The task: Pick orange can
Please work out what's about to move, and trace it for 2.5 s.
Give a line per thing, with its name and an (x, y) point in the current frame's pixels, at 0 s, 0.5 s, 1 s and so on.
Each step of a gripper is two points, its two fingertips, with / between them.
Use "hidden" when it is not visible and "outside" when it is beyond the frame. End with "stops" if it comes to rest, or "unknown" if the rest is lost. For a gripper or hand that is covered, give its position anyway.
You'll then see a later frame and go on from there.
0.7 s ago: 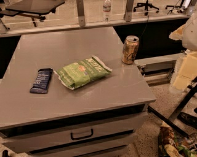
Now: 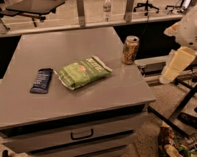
robot gripper: (163, 81)/(165, 32) (153, 71)/(158, 30) (144, 62)/(150, 27) (136, 55)/(144, 27) (127, 54)/(133, 35) (124, 51)/(130, 37)

